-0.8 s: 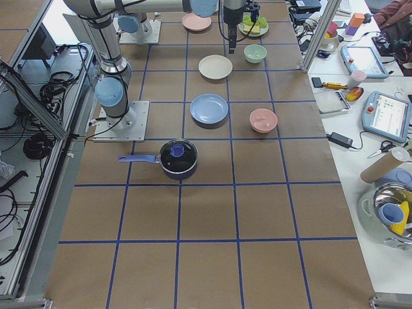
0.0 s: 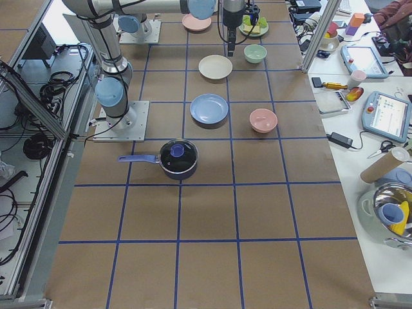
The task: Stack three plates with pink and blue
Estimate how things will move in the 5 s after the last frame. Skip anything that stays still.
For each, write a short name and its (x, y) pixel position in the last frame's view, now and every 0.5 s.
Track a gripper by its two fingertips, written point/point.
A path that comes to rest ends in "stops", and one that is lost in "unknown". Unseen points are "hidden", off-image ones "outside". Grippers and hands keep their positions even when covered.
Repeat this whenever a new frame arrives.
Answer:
pink plate: (196, 22) (196, 22) (196, 22) (196, 22) (197, 22) (197, 22) (197, 22) (204, 24) (213, 27) (217, 40) (217, 50)
blue plate: (209, 109) (209, 109) (209, 109) (209, 109) (209, 109) (209, 109) (209, 109) (210, 109) (212, 108) (215, 103) (217, 100)
left gripper: outside outside (205, 10)/(205, 7) (200, 22)/(200, 19) (198, 29)/(198, 26) (198, 30)/(198, 27) (198, 31)/(198, 29) (204, 33)/(204, 31) (212, 35)/(212, 34) (215, 48)/(215, 47) (216, 54)/(216, 52)
right gripper: (230, 57)/(230, 53) (226, 83)/(226, 79) (217, 107)/(217, 103) (209, 118)/(209, 114) (206, 121)/(206, 118) (205, 123)/(205, 120) (204, 125)/(204, 123) (205, 123)/(205, 121) (208, 121)/(208, 119) (213, 116)/(213, 114) (215, 113)/(215, 111)

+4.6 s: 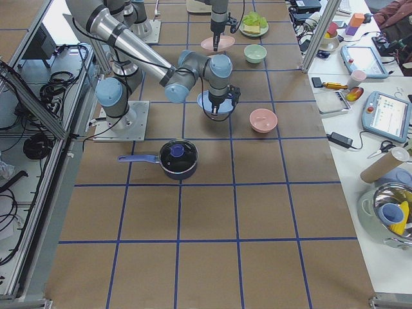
pink plate: (218, 43) (217, 52) (216, 60) (215, 67) stops
blue plate: (216, 102) (217, 99) (219, 97) (220, 93) (220, 79) (220, 66) (218, 63) stops
left gripper: (216, 52)/(216, 50) (217, 55)/(217, 53) (218, 58)/(218, 55) (218, 61)/(218, 57) outside outside outside outside outside outside outside
right gripper: (214, 115)/(214, 113) (216, 112)/(216, 110) (217, 110)/(217, 108) (218, 105)/(218, 103) (217, 91)/(217, 89) (216, 76)/(216, 75) (213, 73)/(213, 71) (211, 74)/(211, 72) (211, 75)/(211, 72) (210, 76)/(210, 73) (215, 77)/(215, 74)

